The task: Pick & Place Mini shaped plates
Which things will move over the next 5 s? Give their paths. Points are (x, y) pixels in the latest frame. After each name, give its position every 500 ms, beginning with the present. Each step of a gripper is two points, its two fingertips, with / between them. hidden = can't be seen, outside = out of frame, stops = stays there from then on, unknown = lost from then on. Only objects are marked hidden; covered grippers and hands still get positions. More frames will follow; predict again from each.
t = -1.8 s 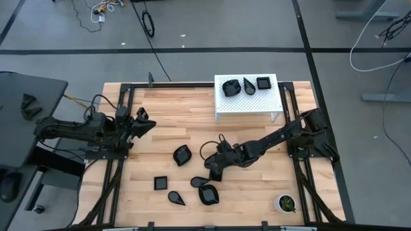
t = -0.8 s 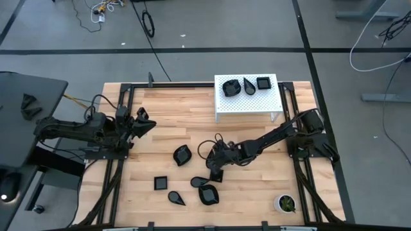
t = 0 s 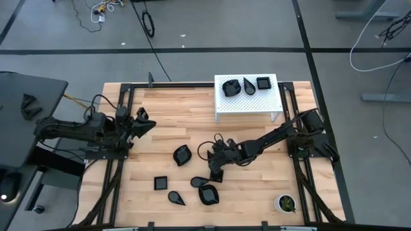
black teardrop plate: (213, 160) (225, 129) (241, 97) (249, 84) stops
robot's right gripper: (212, 155)/(212, 155) (214, 138)/(214, 138) (246, 87)/(246, 87) (249, 83)/(249, 83) (250, 82)/(251, 81) (246, 87)/(247, 86) (247, 95)/(252, 93) (245, 96)/(248, 94) (248, 93)/(248, 93) (255, 81)/(256, 80) (256, 81)/(257, 80)

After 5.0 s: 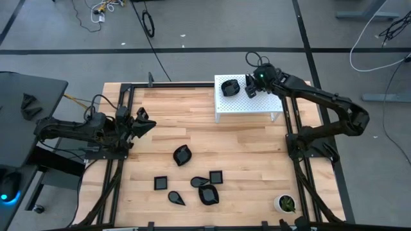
robot's right gripper: (256, 81)/(257, 80) (250, 87)/(252, 85) (248, 90)/(248, 90) (249, 86)/(249, 86) (250, 86)/(250, 86) (247, 89)/(247, 89) (251, 87)/(251, 87) (256, 87)/(256, 87) (255, 89)/(255, 89) (241, 98)/(241, 98) (204, 146)/(204, 146)

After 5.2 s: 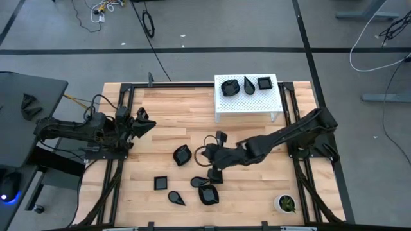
black square plate: (216, 176) (216, 176) (216, 176) (216, 176) (220, 149) (257, 98) (264, 82) stops
robot's right gripper: (201, 153)/(201, 152) (214, 172)/(215, 165) (214, 174)/(213, 168) (214, 172)/(214, 171) (219, 153)/(219, 153) (267, 87)/(267, 87) (269, 78)/(269, 78) (269, 78)/(269, 78) (270, 76)/(275, 76) (237, 100)/(242, 96) (194, 151)/(195, 148)

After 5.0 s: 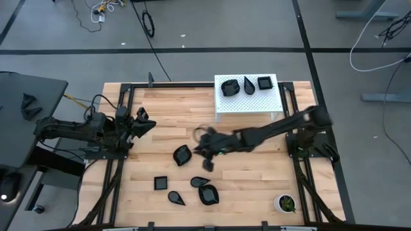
black leaf-shaped plate: (182, 155) (182, 155) (182, 155) (182, 155) (185, 156) (198, 123) (225, 92) (231, 87) stops
robot's right gripper: (194, 151)/(195, 148) (183, 147)/(186, 143) (186, 150)/(189, 145) (186, 151)/(189, 146) (185, 148)/(186, 148) (199, 115)/(199, 115) (234, 82)/(235, 82) (237, 81)/(237, 81) (235, 78)/(239, 76) (215, 131)/(215, 127) (203, 185)/(203, 185)

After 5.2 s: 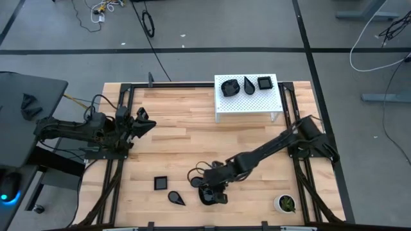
black teardrop plate: (199, 182) (199, 182) (199, 180) (199, 180) (203, 168) (208, 153) (213, 137) (231, 109) (248, 84) stops
robot's right gripper: (209, 189)/(209, 189) (206, 180)/(206, 180) (200, 167)/(200, 167) (200, 175)/(203, 169) (199, 174)/(200, 172) (199, 169)/(199, 169) (206, 136)/(206, 136) (247, 81)/(247, 81) (249, 77)/(249, 77) (250, 76)/(252, 75) (240, 92)/(242, 90)

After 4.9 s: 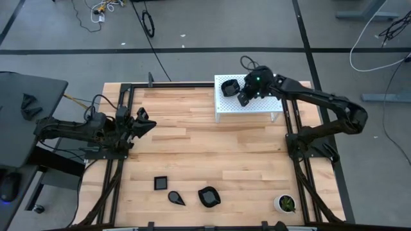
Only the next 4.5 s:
robot's left gripper: (156, 124)/(155, 125) (156, 124)/(155, 125) (156, 124)/(155, 125) (156, 124)/(155, 125) (156, 124)/(155, 125) (156, 124)/(155, 125) (156, 124)/(155, 125) (156, 124)/(155, 125) (154, 112)/(153, 112) (178, 138)/(177, 140)
robot's right gripper: (239, 92)/(242, 90) (241, 91)/(242, 90) (248, 93)/(248, 93) (250, 89)/(250, 89) (250, 89)/(250, 89) (230, 109)/(230, 109) (204, 166)/(204, 165) (218, 181)/(218, 181) (213, 177)/(213, 177) (213, 177)/(213, 176)

